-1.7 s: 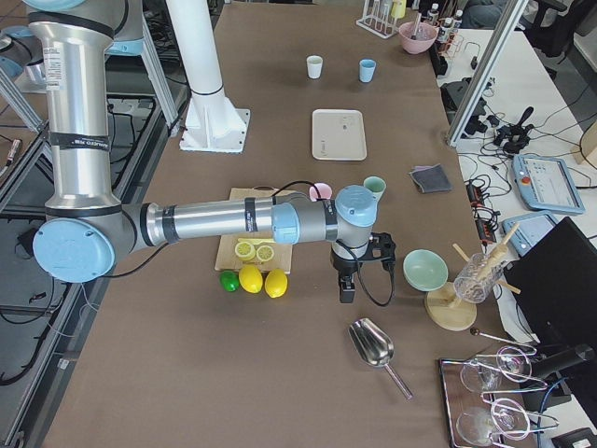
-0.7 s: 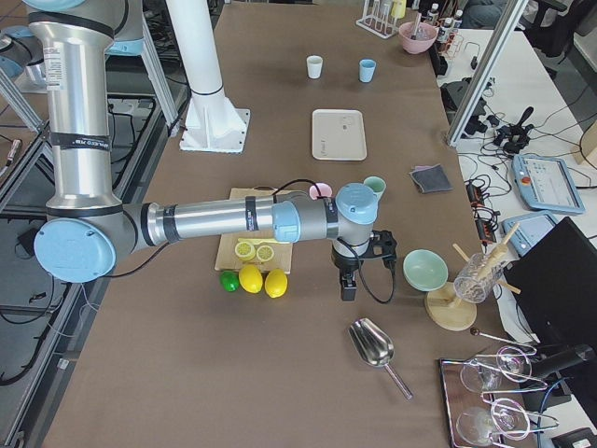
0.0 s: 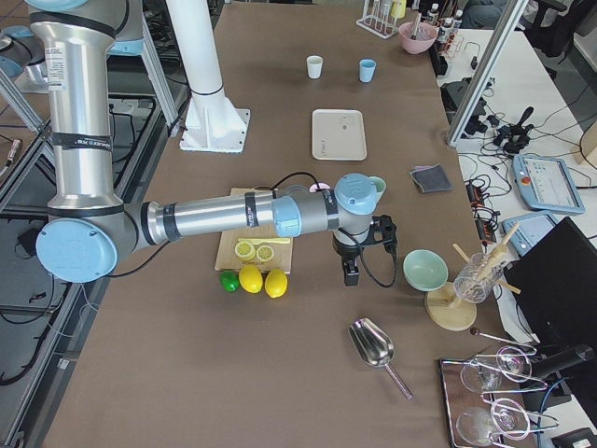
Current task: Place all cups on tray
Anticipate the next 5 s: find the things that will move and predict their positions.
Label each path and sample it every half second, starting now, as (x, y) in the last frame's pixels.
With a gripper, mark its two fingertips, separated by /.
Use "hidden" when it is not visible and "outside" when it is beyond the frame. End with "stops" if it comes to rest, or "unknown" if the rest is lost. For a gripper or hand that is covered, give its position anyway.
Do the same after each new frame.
pink cup: (321, 197) (321, 197) (321, 197) (321, 197) (321, 187) (321, 176) (319, 149) (320, 138) (322, 139) (324, 139) hidden
white cup: (314, 66) (314, 66) (314, 66) (314, 66) (314, 66) (314, 66) (314, 66) (314, 66) (312, 66) (311, 65) (322, 78)
robot's left gripper: outside outside outside outside/(334, 2) outside/(333, 3) (329, 16)/(331, 22) (321, 38)/(323, 45) (317, 45)/(317, 52) (312, 51)/(312, 58) (310, 56)/(310, 57) (324, 56)/(324, 57)
robot's right gripper: (343, 251)/(348, 280) (342, 227)/(347, 254) (332, 201)/(336, 225) (315, 190)/(318, 211) (313, 198)/(314, 205) (321, 181)/(321, 182) (318, 149)/(318, 150) (320, 143)/(319, 143) (323, 139)/(323, 145) (333, 124)/(331, 143) (351, 142)/(350, 163)

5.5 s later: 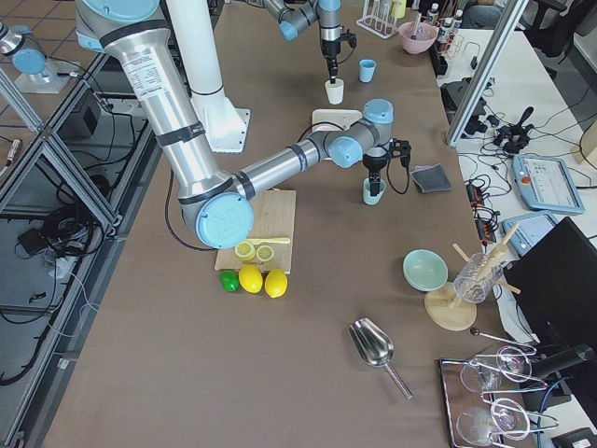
white cup: (335, 91) (323, 108) stops
green cup: (374, 190) (374, 190) (373, 190) (366, 173) (358, 150) (350, 136) stops
blue cup: (367, 71) (367, 71) (367, 71) (367, 71) (367, 71) (367, 71) (367, 71) (364, 75) (359, 85) (353, 94) hidden
robot's left gripper: (333, 80)/(333, 80) (322, 98)/(322, 98) (321, 91)/(322, 96) (333, 61)/(336, 70) (353, 46)/(354, 57) (364, 48)/(366, 58) (365, 52)/(367, 63) (365, 62)/(366, 64) (366, 69)/(366, 70) (352, 95)/(352, 95) (347, 104)/(347, 104)
robot's right gripper: (372, 173)/(373, 193) (375, 181)/(375, 201) (369, 188)/(368, 204) (371, 181)/(371, 182) (363, 144)/(363, 144) (349, 137)/(349, 138) (348, 126)/(346, 139) (356, 115)/(353, 133) (361, 128)/(359, 147) (361, 145)/(360, 164) (361, 148)/(359, 168)

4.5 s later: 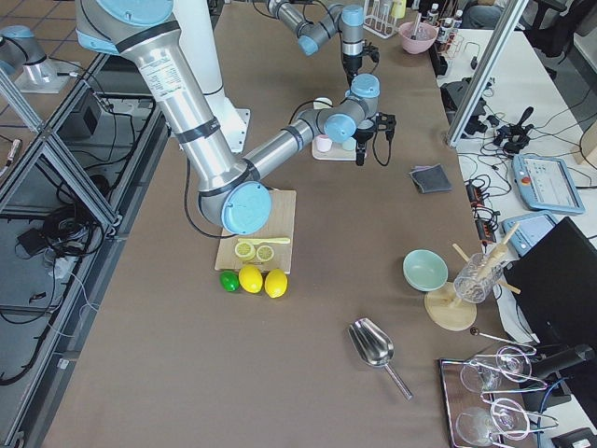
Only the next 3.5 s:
blue cup: (353, 95) hidden hidden hidden (348, 114) stops
robot's left gripper: (351, 96)/(351, 97) (347, 104)/(347, 104) (353, 86)/(356, 95) (360, 45)/(359, 55) (355, 4)/(349, 15) outside outside outside
robot's right gripper: (361, 146)/(360, 165) (361, 148)/(359, 168) (365, 151)/(363, 171) (380, 174)/(383, 196) (383, 214)/(391, 240) (365, 259)/(376, 289) (357, 272)/(367, 303) (357, 272)/(367, 303)

